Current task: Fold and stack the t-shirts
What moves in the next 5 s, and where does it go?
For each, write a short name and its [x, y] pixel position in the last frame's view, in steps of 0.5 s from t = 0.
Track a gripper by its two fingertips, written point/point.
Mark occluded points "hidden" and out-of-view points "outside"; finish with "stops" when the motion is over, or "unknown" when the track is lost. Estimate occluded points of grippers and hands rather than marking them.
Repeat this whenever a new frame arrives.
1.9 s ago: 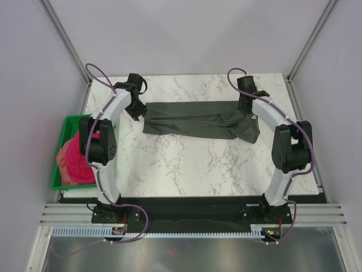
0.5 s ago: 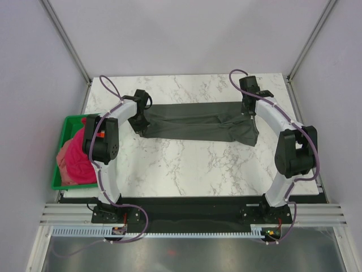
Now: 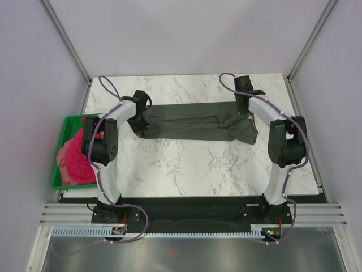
robot's left gripper: [140, 136]/[142, 135] [141, 123]/[147, 121] [144, 130]/[146, 130] [145, 130]/[145, 130] [145, 130]/[145, 130] [144, 130]/[144, 130] [142, 133]/[144, 133] [145, 126]/[151, 123] [155, 130]/[162, 127] [155, 134]/[162, 131] [155, 134]/[162, 132]
robot's right gripper: [246, 111]/[246, 111] [241, 110]/[245, 109] [262, 136]/[265, 139] [257, 138]/[260, 141] [256, 136]/[259, 138] [261, 140]/[261, 140] [262, 142]/[262, 143] [253, 116]/[258, 119] [240, 121]/[244, 126] [239, 117]/[242, 122] [240, 121]/[240, 121]

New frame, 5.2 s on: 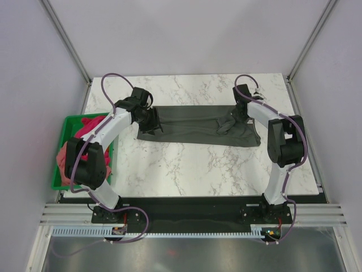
robot's left gripper: [155, 134]/[162, 132] [155, 134]/[162, 132] [144, 119]/[150, 116] [141, 126]/[147, 125] [143, 123]/[143, 123] [140, 124]/[140, 124] [140, 124]/[140, 124] [136, 118]/[142, 117] [151, 129]/[157, 128] [144, 136]/[150, 134] [146, 128]/[154, 125]
robot's right gripper: [237, 119]/[237, 119] [234, 112]/[234, 112] [233, 113]/[233, 113] [231, 113]/[231, 113] [233, 113]/[233, 113] [235, 108]/[235, 108] [233, 105]/[233, 105] [235, 103]/[239, 105] [243, 132]/[244, 133] [248, 135]/[250, 136] [236, 119]/[241, 121]

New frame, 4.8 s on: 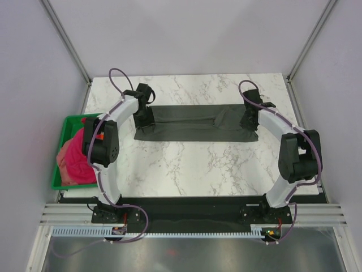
dark grey t-shirt: [196, 123] [196, 123] [194, 124] [192, 124] [192, 124] [193, 123] [203, 118] [206, 116] [206, 116] [198, 124] [192, 131]
robot's left gripper: [145, 133]/[153, 131] [141, 130]/[147, 128] [136, 133]/[140, 131] [131, 130]/[139, 127] [146, 118]/[155, 115] [148, 115]/[158, 112] [147, 111]/[157, 108] [152, 117]/[160, 116] [153, 117]/[155, 116] [147, 136]/[147, 136] [134, 151]/[143, 150]
robot's right gripper: [244, 127]/[248, 129] [225, 113]/[230, 116] [220, 114]/[223, 115] [221, 111]/[226, 115] [225, 119]/[230, 127] [228, 122]/[232, 129] [242, 108]/[248, 113] [239, 91]/[247, 95] [224, 119]/[231, 123] [235, 116]/[243, 121] [241, 111]/[246, 115]

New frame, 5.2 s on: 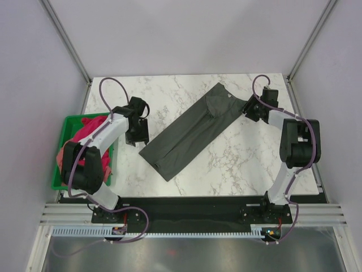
dark grey t-shirt: [192, 131] [198, 126] [205, 121] [205, 122] [204, 126] [202, 128] [205, 132] [211, 140] [213, 142] stops
robot's left gripper: [136, 145]/[146, 143] [151, 136]/[160, 134] [156, 143]/[165, 141] [159, 145]/[162, 145] [154, 162]/[162, 161] [153, 157]/[162, 155] [162, 163]/[171, 162] [178, 182]/[186, 181] [182, 187]/[189, 186] [186, 191]/[189, 190] [188, 191]/[188, 191]
robot's right gripper: [240, 111]/[246, 115] [244, 105]/[245, 106] [247, 89]/[252, 92] [216, 126]/[224, 131] [197, 164]/[205, 168] [189, 177]/[196, 179] [209, 186]/[209, 186] [229, 197]/[229, 197] [230, 197]/[230, 197] [230, 196]/[230, 196] [232, 194]/[232, 194]

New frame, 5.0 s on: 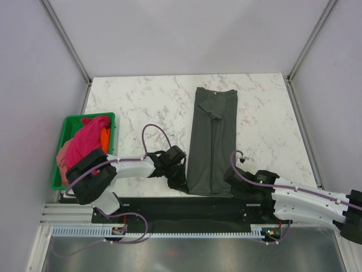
dark grey t-shirt: [213, 142] [214, 136] [214, 128] [214, 123] [214, 121] [214, 121] [214, 121] [214, 121] [213, 123] [210, 133] [212, 138]
robot's left gripper: [188, 191]/[188, 191] [194, 175]/[194, 175] [199, 143]/[199, 143] [199, 126]/[199, 126] [199, 119]/[199, 119] [196, 119]/[198, 117] [183, 130]/[188, 127] [186, 144]/[191, 142] [191, 145]/[191, 145] [183, 161]/[183, 161] [182, 144]/[187, 141]
robot's right gripper: [232, 194]/[232, 194] [231, 180]/[231, 180] [233, 145]/[233, 145] [233, 128]/[233, 128] [233, 124]/[233, 124] [233, 119]/[234, 119] [234, 129]/[241, 130] [235, 147]/[241, 148] [233, 150]/[234, 150] [232, 166]/[232, 166] [232, 144]/[235, 145]

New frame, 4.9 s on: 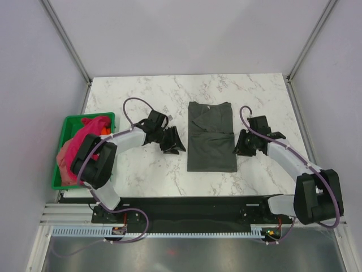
robot's left gripper: [179, 152]/[185, 150] [186, 135]/[191, 134] [187, 134]/[191, 133] [189, 133]/[192, 132] [192, 132]/[192, 132] [189, 131]/[193, 131] [193, 132]/[193, 132] [191, 129]/[191, 129] [190, 128]/[194, 127] [192, 132]/[194, 132] [192, 127]/[192, 127]
robot's right gripper: [233, 152]/[237, 153] [233, 138]/[238, 137] [231, 137]/[236, 136] [230, 134]/[234, 132] [230, 134]/[233, 133] [230, 134]/[233, 132] [230, 133]/[233, 132] [231, 131]/[231, 131] stops

